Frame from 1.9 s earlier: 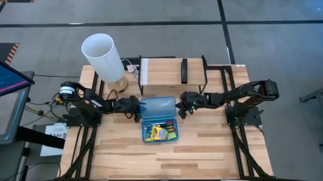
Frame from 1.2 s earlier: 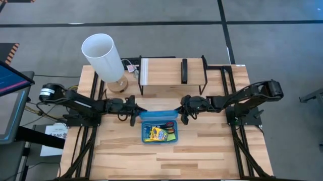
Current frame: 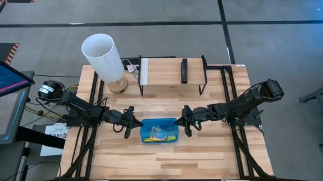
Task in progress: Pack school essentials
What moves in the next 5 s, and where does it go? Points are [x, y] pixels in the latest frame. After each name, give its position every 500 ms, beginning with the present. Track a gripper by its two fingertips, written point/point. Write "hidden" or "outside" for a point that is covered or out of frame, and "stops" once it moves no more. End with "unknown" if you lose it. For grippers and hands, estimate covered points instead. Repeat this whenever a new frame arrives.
robot's left gripper: [144, 125]/[144, 125] [143, 127]/[143, 127] [142, 128]/[142, 128] [141, 131]/[141, 131] [141, 131]/[141, 131] [146, 137]/[146, 137] [146, 138]/[146, 138] [146, 137]/[146, 137] [145, 139]/[145, 139] [144, 125]/[144, 126] [144, 111]/[144, 111]
robot's right gripper: [174, 124]/[174, 123] [169, 128]/[169, 128] [165, 134]/[165, 133] [165, 137]/[164, 136] [164, 138]/[164, 138] [163, 139]/[163, 138] [165, 138]/[165, 137] [165, 137]/[165, 137] [163, 138]/[163, 137] [166, 134]/[165, 133] [174, 124]/[173, 123]

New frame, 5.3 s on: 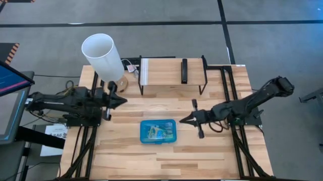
robot's left gripper: [129, 101]/[129, 101] [121, 101]/[121, 101] [123, 105]/[123, 105] [126, 108]/[126, 108] [126, 109]/[126, 109] [126, 110]/[126, 110] [126, 112]/[126, 112] [125, 114]/[125, 114] [125, 113]/[125, 113] [126, 110]/[126, 110] [126, 110]/[126, 110]
robot's right gripper: [179, 123]/[179, 122] [188, 117]/[188, 116] [190, 116]/[190, 115] [192, 117]/[192, 116] [195, 115]/[195, 114] [200, 112]/[200, 112] [202, 111]/[202, 111] [201, 108]/[201, 108] stops

